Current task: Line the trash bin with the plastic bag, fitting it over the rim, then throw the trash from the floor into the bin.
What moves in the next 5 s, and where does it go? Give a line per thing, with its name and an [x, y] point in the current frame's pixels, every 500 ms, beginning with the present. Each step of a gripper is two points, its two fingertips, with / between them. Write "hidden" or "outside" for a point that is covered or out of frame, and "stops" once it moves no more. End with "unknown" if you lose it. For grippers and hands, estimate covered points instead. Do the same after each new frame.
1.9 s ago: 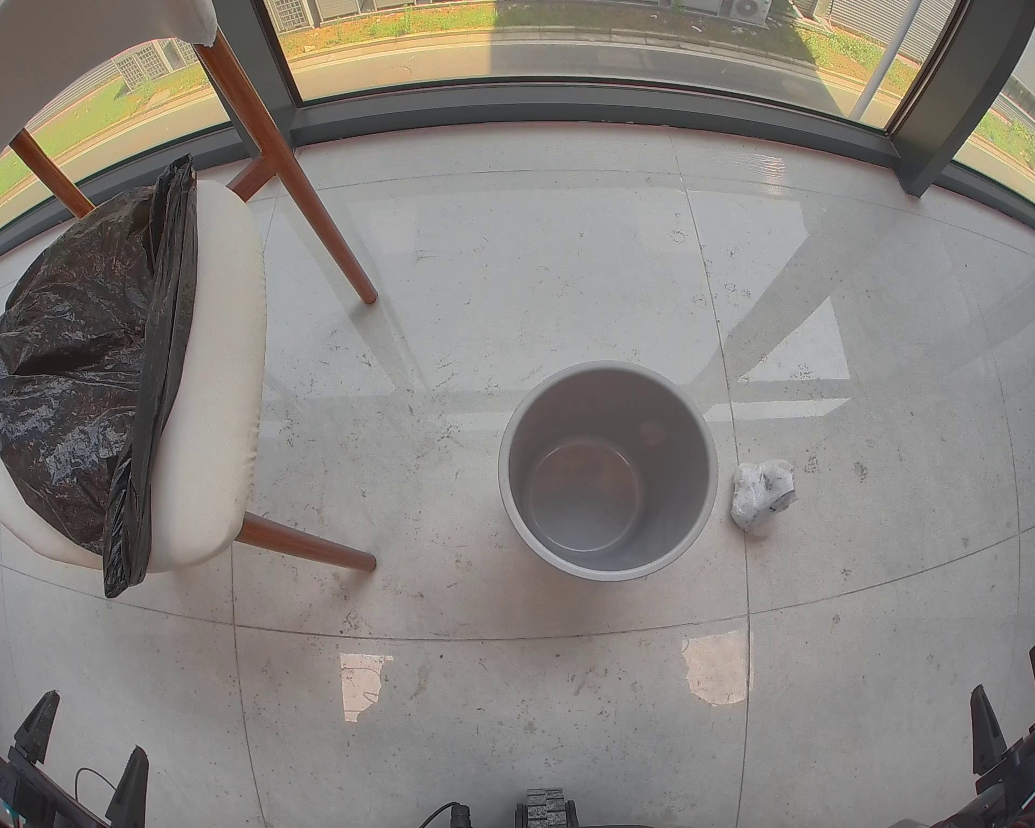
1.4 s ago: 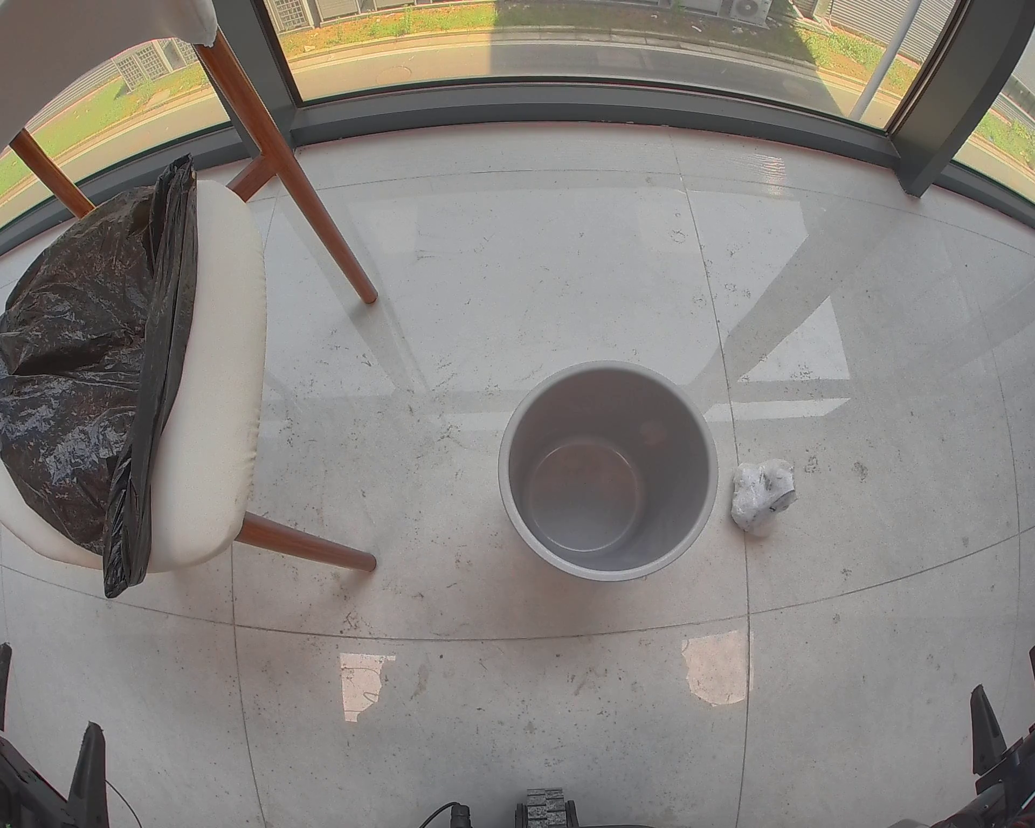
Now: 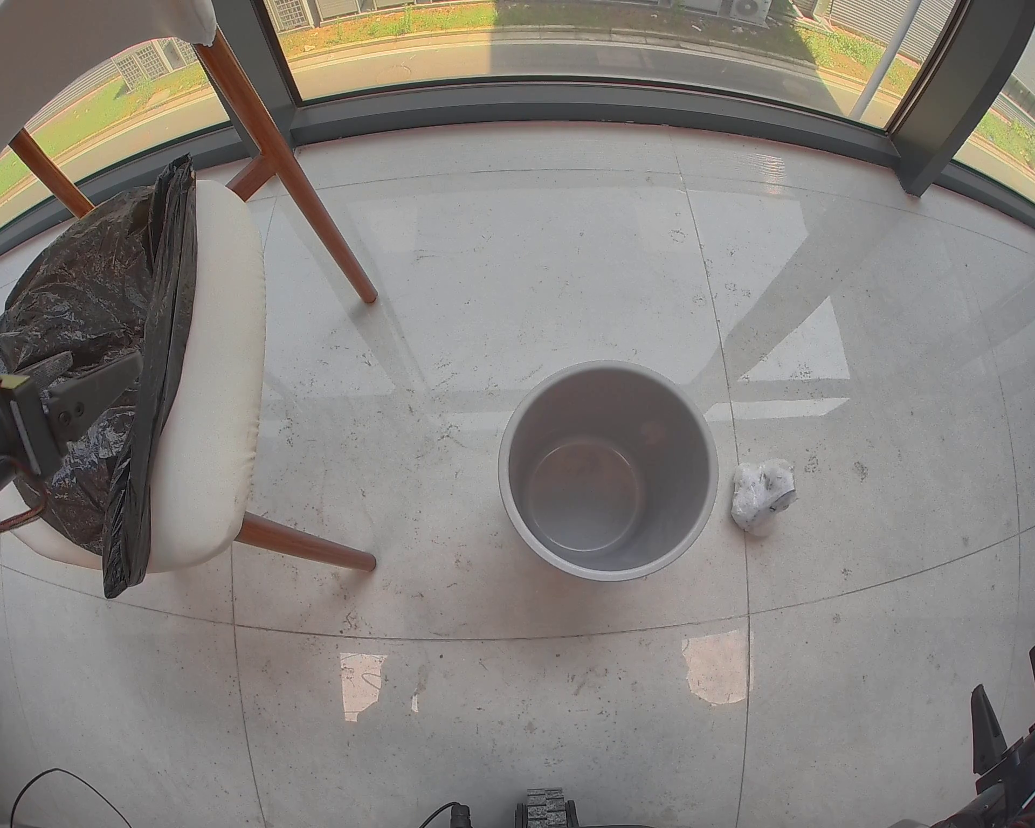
black plastic bag: [99, 369] [100, 368] [101, 367] [105, 372] [140, 383] [234, 398] [351, 415] [459, 420] [568, 426] [605, 409] [596, 407]
robot's left gripper: [67, 359]/[135, 358] [126, 324]/[199, 315] [149, 309]/[224, 298] [184, 320]/[191, 320] [217, 371]/[224, 370] [333, 365]/[337, 360] [517, 348]/[523, 341] [736, 282]/[744, 273] [750, 300]/[758, 292] [704, 276]/[711, 268] [688, 295]/[694, 289]

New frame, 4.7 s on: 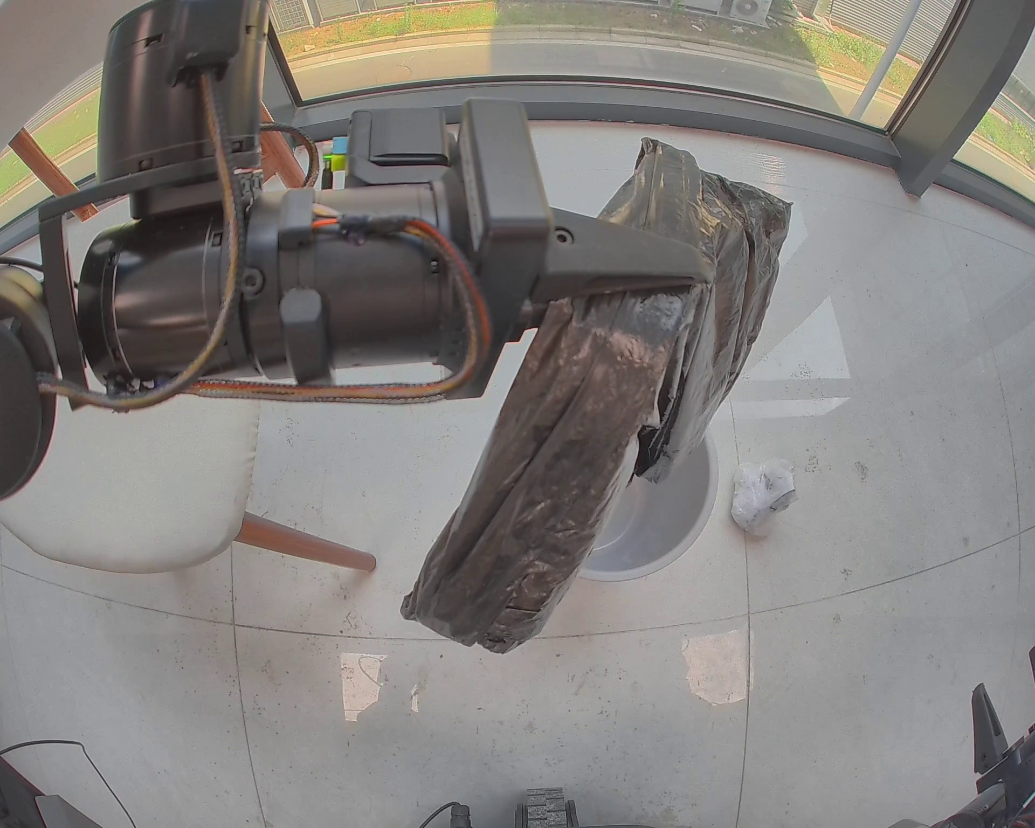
black plastic bag: [602, 396] [592, 414] [598, 454] [602, 482] [584, 489] [574, 485] [574, 486] [576, 489] [575, 493] [580, 509] [589, 531]
robot's left gripper: [693, 271]/[700, 263] [687, 318]/[693, 312] [694, 389]/[700, 384] [691, 447]/[697, 444] [659, 479]/[665, 479] [627, 489]/[633, 490] [623, 498]/[629, 499] [622, 502]/[628, 504] [605, 530]/[610, 533] [582, 530]/[587, 536] [599, 582]/[601, 589]
robot's right gripper: [978, 690]/[1031, 655] [979, 690]/[1031, 655] [978, 690]/[1031, 655] [979, 690]/[1031, 655] [979, 690]/[1031, 655] [979, 688]/[1032, 655] [979, 689]/[1032, 655] [1004, 640]/outside [993, 498]/[1004, 513] [863, 467]/[900, 492] [810, 475]/[869, 501]

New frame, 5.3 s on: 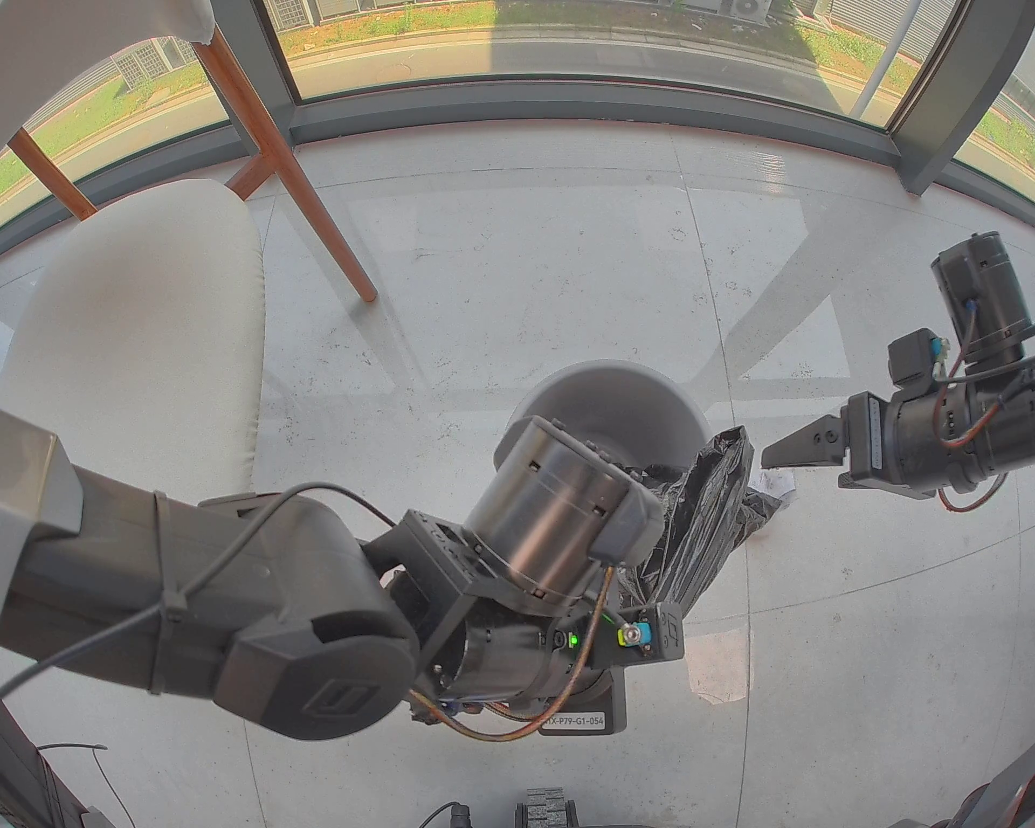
black plastic bag: [595, 545] [603, 549] [611, 553] [615, 550] [616, 548] [612, 543] [610, 516] [595, 461] [597, 461] [600, 468] [603, 475]
robot's left gripper: [633, 639]/[634, 647] [636, 646]/[637, 653] [638, 642]/[638, 649] [630, 625]/[631, 632] [627, 616]/[629, 623] [628, 607]/[630, 615] [621, 582]/[624, 589] [588, 489]/[593, 495] [582, 485]/[586, 491] [591, 497]/[595, 502] [564, 461]/[640, 543]
robot's right gripper: [767, 465]/[841, 484] [721, 467]/[801, 474] [716, 498]/[794, 489] [742, 534]/[819, 517] [764, 539]/[839, 525] [761, 520]/[801, 514] [761, 488]/[764, 488] [730, 381]/[733, 381] [721, 393]/[724, 394] [727, 403]/[730, 403] [727, 420]/[729, 420]

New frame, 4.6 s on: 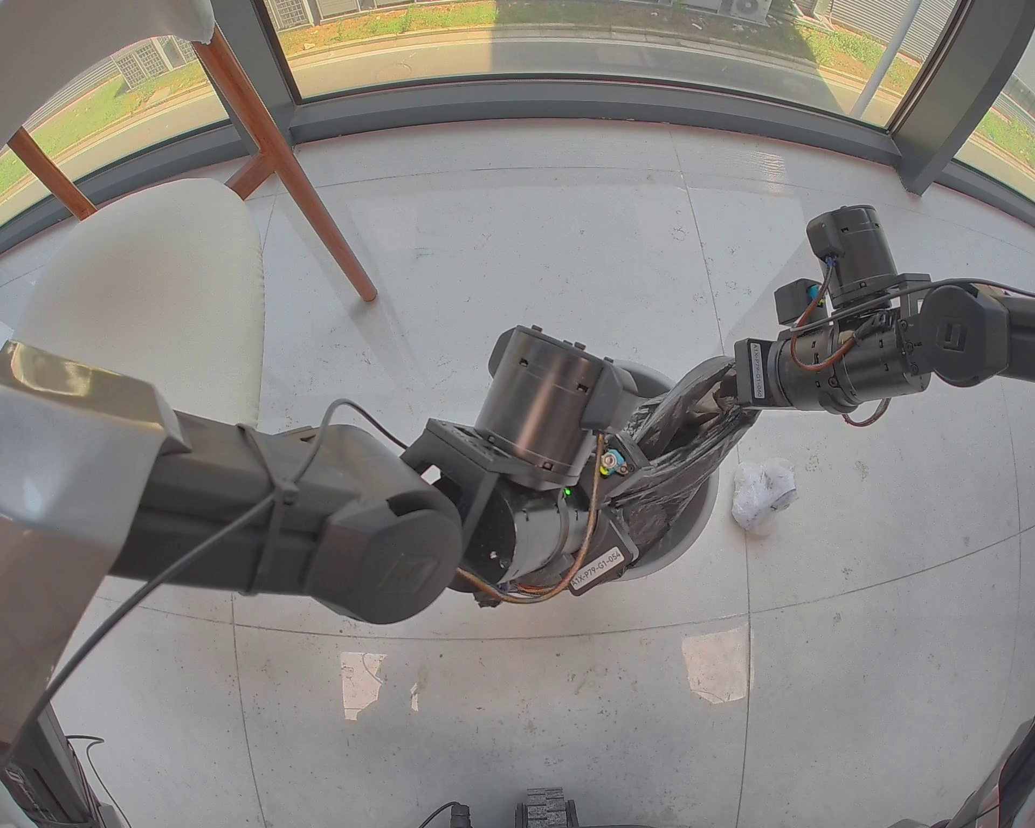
black plastic bag: [600, 469] [603, 478] [598, 490] [600, 493] stops
robot's left gripper: [589, 488]/[606, 512] [562, 461]/[646, 535] [620, 566]/[708, 644] [678, 625]/[767, 704] [691, 668]/[804, 707] [709, 635]/[841, 616] [610, 474]/[721, 512] [573, 450]/[673, 476] [568, 447]/[666, 471] [574, 452]/[673, 477] [582, 469]/[678, 497]
robot's right gripper: [724, 395]/[727, 395] [730, 432]/[733, 432] [737, 432]/[741, 432] [750, 433]/[752, 433] [754, 451]/[757, 451] [758, 455]/[761, 455] [759, 448]/[762, 448] stops

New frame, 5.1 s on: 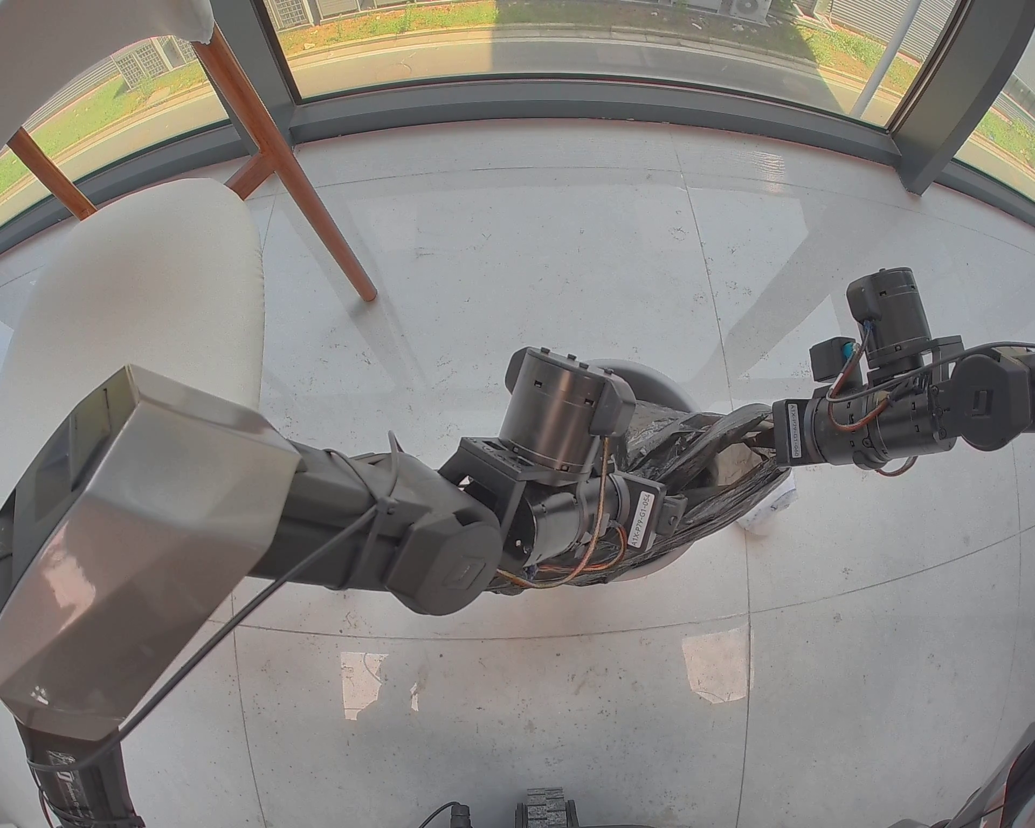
black plastic bag: [606, 498] [610, 498] [616, 473] [616, 459] [617, 460] [617, 481] [615, 501] [612, 517] [614, 517] [612, 520] [613, 530]
robot's left gripper: [582, 472]/[675, 500] [603, 488]/[607, 489] [624, 384]/[628, 385] [619, 353]/[624, 354] [615, 350]/[619, 351] [611, 345]/[616, 346] [623, 375]/[628, 376] [627, 433]/[632, 434] [626, 427]/[630, 428] stops
robot's right gripper: [759, 445]/[762, 445] [763, 444]/[766, 444] [760, 419]/[763, 419] [756, 423]/[759, 423] [762, 436]/[764, 436] [764, 452]/[767, 451] [770, 476]/[773, 476] [748, 493]/[758, 492] [726, 546]/[788, 552] [633, 547]/[705, 594] [593, 558]/[667, 600]

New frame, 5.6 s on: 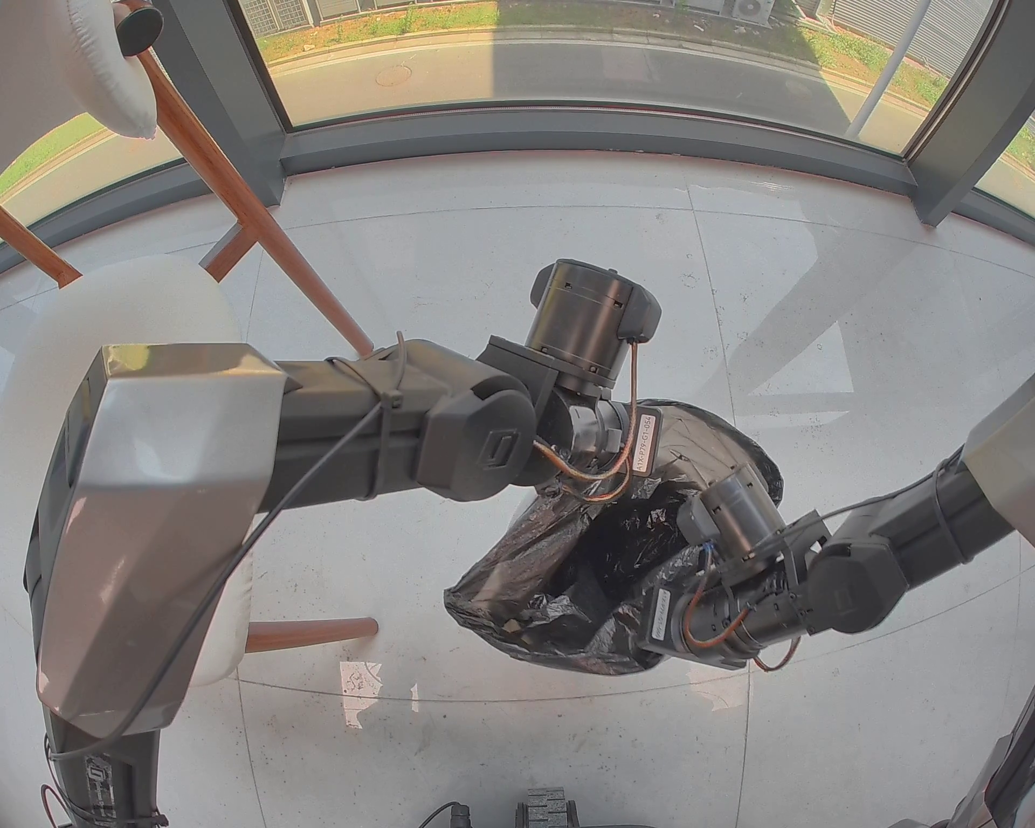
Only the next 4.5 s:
black plastic bag: [615, 542] [629, 563] [622, 560] [616, 557] [615, 562] stops
robot's left gripper: [607, 430]/[611, 430] [597, 450]/[601, 451] [575, 432]/[579, 433] [514, 401]/[564, 409] [478, 466]/[570, 488] [438, 511]/[525, 543] [406, 501]/[493, 531] [411, 422]/[511, 446] [395, 438]/[504, 474] [410, 436]/[524, 485]
robot's right gripper: [642, 647]/[645, 649] [694, 702]/[698, 703] [709, 653]/[785, 657] [745, 602]/[817, 617] [771, 583]/[839, 603] [795, 563]/[859, 587] [819, 548]/[880, 572] [850, 549]/[906, 561] [822, 512]/[877, 525] [787, 540]/[838, 552]

